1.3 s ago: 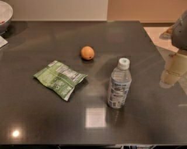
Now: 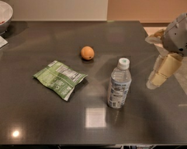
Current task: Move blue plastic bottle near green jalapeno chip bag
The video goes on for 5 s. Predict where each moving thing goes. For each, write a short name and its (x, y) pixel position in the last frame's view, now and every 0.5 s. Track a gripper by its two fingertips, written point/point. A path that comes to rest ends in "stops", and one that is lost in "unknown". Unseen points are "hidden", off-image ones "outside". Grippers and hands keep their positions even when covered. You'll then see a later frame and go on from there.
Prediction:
clear plastic bottle with blue label: (120, 84) (120, 84) (120, 84) (120, 84) (120, 84) (116, 80) (108, 72) (99, 65) (93, 64) (90, 65) (88, 67)
robot gripper: (146, 40)/(149, 87) (137, 44)/(142, 92) (128, 49)/(135, 98) (120, 55)/(128, 100) (113, 68)/(117, 90) (112, 63)/(114, 84) (105, 56)/(106, 76) (96, 49)/(96, 68) (90, 48)/(90, 67) (86, 49)/(87, 68) (84, 52)/(85, 70)

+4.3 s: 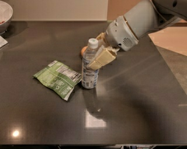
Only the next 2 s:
clear plastic bottle with blue label: (91, 64) (89, 66) (87, 68) (86, 69) (85, 69)
robot gripper: (87, 49)/(87, 67) (85, 51)/(85, 69) (83, 53)/(83, 71) (81, 55)/(82, 72) (81, 54)/(82, 72)

